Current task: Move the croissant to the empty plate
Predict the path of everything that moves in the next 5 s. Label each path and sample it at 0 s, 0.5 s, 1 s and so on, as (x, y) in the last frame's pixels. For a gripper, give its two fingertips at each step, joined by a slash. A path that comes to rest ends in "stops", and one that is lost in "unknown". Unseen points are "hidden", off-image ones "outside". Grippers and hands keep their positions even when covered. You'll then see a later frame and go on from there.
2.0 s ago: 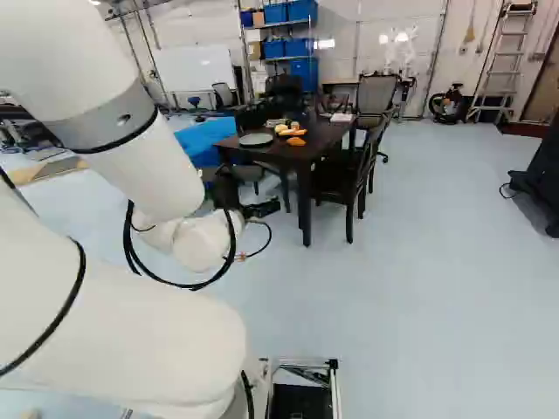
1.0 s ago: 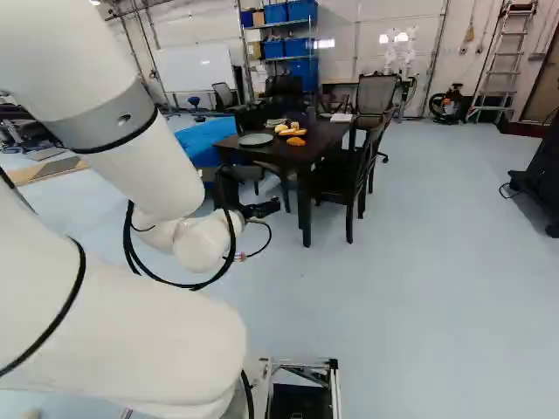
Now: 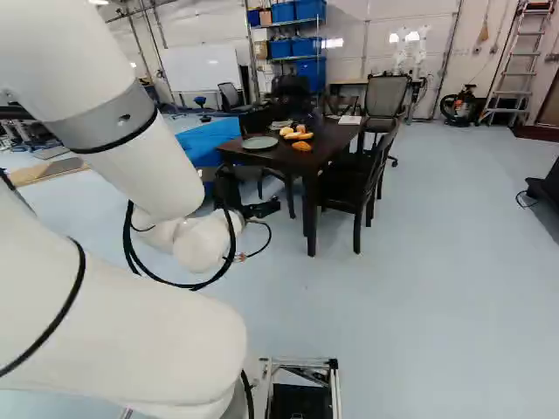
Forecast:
golden croissant: (301, 146) (301, 152) (286, 157) (268, 164) (260, 172) (264, 179) (267, 186) stops
black gripper with orange fingertips: (224, 201)/(276, 203) (224, 201)/(276, 203) (224, 201)/(276, 203) (224, 201)/(276, 203) (224, 201)/(276, 203) (224, 201)/(276, 203) (224, 201)/(276, 203) (224, 201)/(276, 203) (224, 199)/(276, 201) (227, 193)/(278, 195) (231, 183)/(281, 183)

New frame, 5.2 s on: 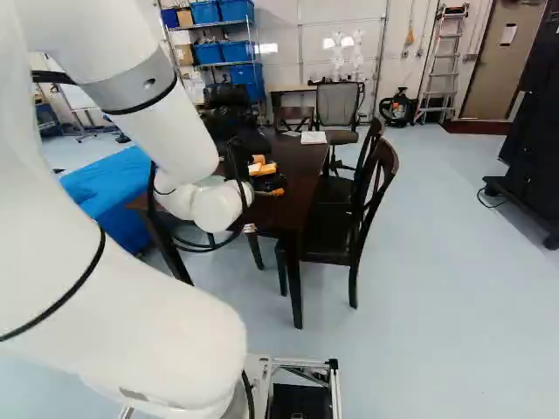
black gripper with orange fingertips: (232, 179)/(282, 179) (235, 174)/(283, 173) (238, 171)/(285, 169) (239, 169)/(286, 167) (240, 168)/(286, 163) (240, 166)/(285, 161) (240, 165)/(285, 159) (240, 168)/(283, 161) (241, 173)/(282, 165) (245, 178)/(283, 167) (249, 180)/(284, 165)

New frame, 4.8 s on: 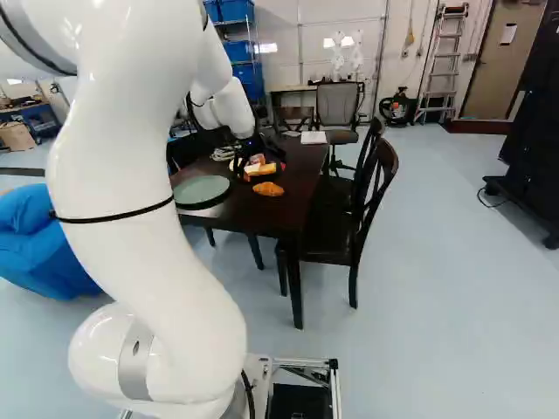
black gripper with orange fingertips: (247, 180)/(284, 167) (252, 180)/(283, 162) (255, 184)/(282, 163) (253, 186)/(278, 164) (256, 189)/(276, 166) (256, 192)/(275, 170) (257, 194)/(274, 175) (257, 196)/(273, 178) (257, 196)/(272, 179) (259, 194)/(272, 181) (261, 193)/(272, 183)

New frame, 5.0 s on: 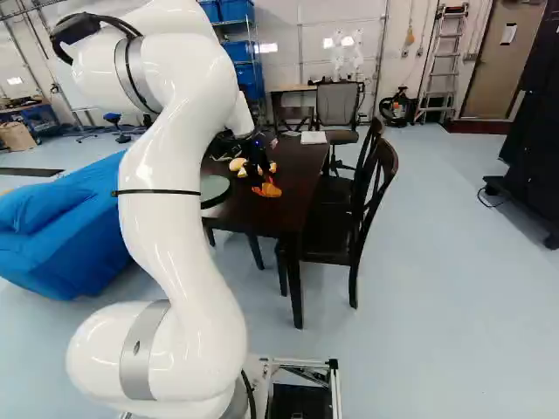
golden croissant: (267, 190) (267, 190) (266, 187) (266, 181) (259, 174) (244, 172) (226, 174) (214, 174) (205, 173) (199, 172) (197, 173)
black gripper with orange fingertips: (261, 193)/(272, 183) (261, 193)/(272, 183) (260, 189)/(271, 180) (258, 182)/(268, 174) (251, 175)/(263, 167) (236, 175)/(247, 165) (218, 175)/(231, 166) (206, 175)/(218, 166) (196, 174)/(209, 165) (190, 173)/(203, 164) (188, 175)/(201, 166)

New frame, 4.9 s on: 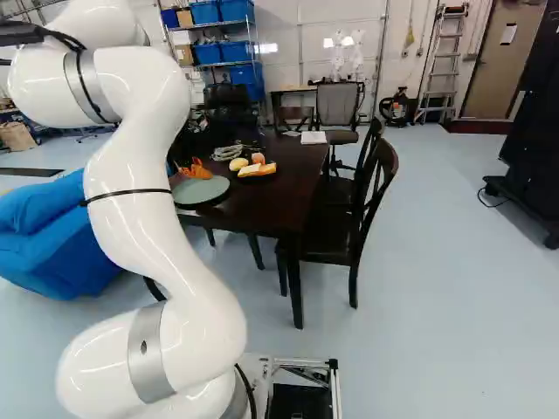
golden croissant: (197, 172) (198, 177) (199, 181) (200, 186) stops
black gripper with orange fingertips: (188, 174)/(201, 165) (190, 179)/(202, 170) (192, 184)/(204, 175) (193, 188)/(205, 179) (190, 191)/(208, 175) (188, 191)/(209, 173) (190, 190)/(211, 173) (189, 185)/(211, 168) (186, 179)/(208, 160) (184, 174)/(207, 155) (183, 169)/(206, 149)

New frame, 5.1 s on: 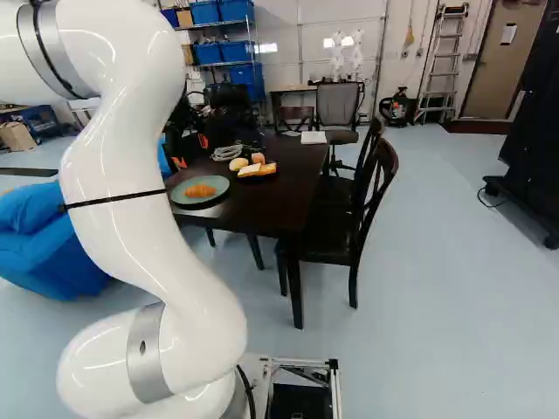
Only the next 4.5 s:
black gripper with orange fingertips: (183, 168)/(206, 148) (184, 168)/(208, 148) (188, 169)/(212, 148) (195, 172)/(219, 151) (203, 177)/(229, 156) (212, 182)/(238, 161) (220, 189)/(254, 171) (218, 190)/(264, 177) (218, 191)/(268, 186) (221, 196)/(273, 195)

